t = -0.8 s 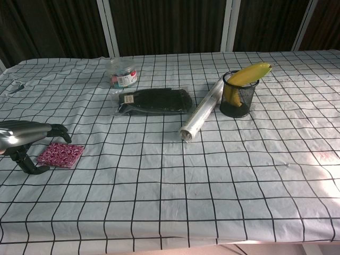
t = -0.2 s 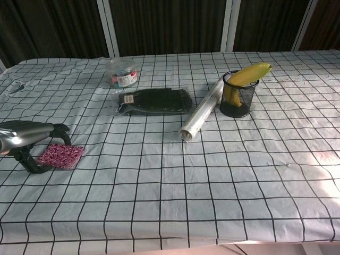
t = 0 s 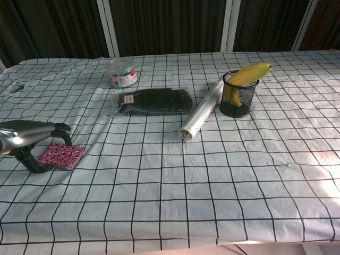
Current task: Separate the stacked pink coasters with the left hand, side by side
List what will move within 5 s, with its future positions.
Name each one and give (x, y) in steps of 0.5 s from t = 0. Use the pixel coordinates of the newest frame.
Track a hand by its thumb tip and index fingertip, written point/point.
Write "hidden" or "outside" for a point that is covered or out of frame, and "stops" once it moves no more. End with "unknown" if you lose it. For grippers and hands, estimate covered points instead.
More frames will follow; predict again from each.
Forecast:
pink patterned coaster: (61, 156) (58, 152) (32, 150) (12, 149) (16, 152) stops
pink patterned coaster: (61, 156) (61, 156) (61, 156) (61, 156) (61, 156) (61, 156) (61, 156) (61, 156) (60, 155) (47, 148) (22, 158)
left robot hand: (53, 166)/(71, 146) (51, 162)/(68, 142) (25, 160)/(43, 140) (8, 159)/(26, 137) (32, 161)/(54, 131) (45, 165)/(65, 138) (48, 168)/(67, 144) (50, 168)/(68, 146) (51, 165)/(67, 145) (38, 158)/(54, 137) (12, 169)/(29, 147)

